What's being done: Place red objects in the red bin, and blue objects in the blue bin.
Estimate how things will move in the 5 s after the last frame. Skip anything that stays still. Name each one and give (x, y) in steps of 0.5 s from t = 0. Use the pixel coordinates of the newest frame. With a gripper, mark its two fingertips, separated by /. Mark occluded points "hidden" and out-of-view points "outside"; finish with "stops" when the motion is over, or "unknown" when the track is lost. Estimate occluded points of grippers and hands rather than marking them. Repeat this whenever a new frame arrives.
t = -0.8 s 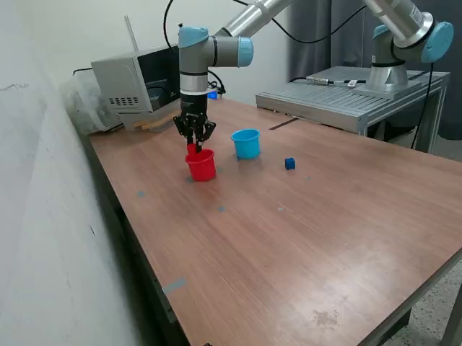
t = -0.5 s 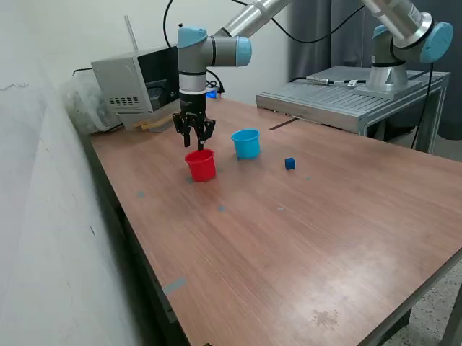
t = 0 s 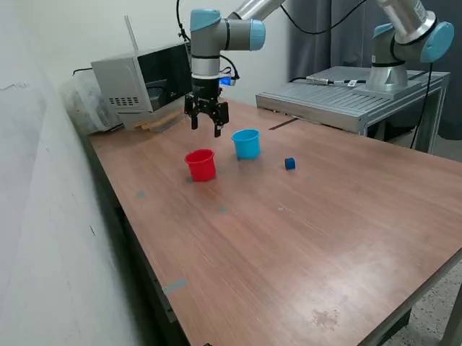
gripper: (196, 129)/(217, 136) (241, 119)/(254, 127) (280, 125)/(294, 134) (303, 133)/(321, 140) (299, 144)/(316, 153) (287, 153)/(296, 164) (280, 153)/(285, 165) (281, 154)/(286, 167) (283, 156)/(292, 168) (288, 159)/(300, 170) (288, 164)/(288, 164)

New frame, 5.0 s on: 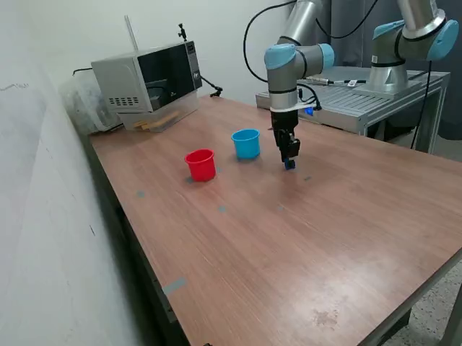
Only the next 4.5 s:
blue block: (290, 164) (287, 163) (273, 154) (257, 138) (248, 128) (244, 127) hidden hidden hidden hidden
gripper: (288, 164)/(288, 164) (284, 162)/(284, 162) (269, 153)/(269, 153) (254, 138)/(254, 138) (245, 128)/(245, 128) (242, 126)/(242, 126) (237, 116)/(243, 126) (246, 96)/(254, 105) (282, 37)/(302, 39) (303, 1)/(327, 1)

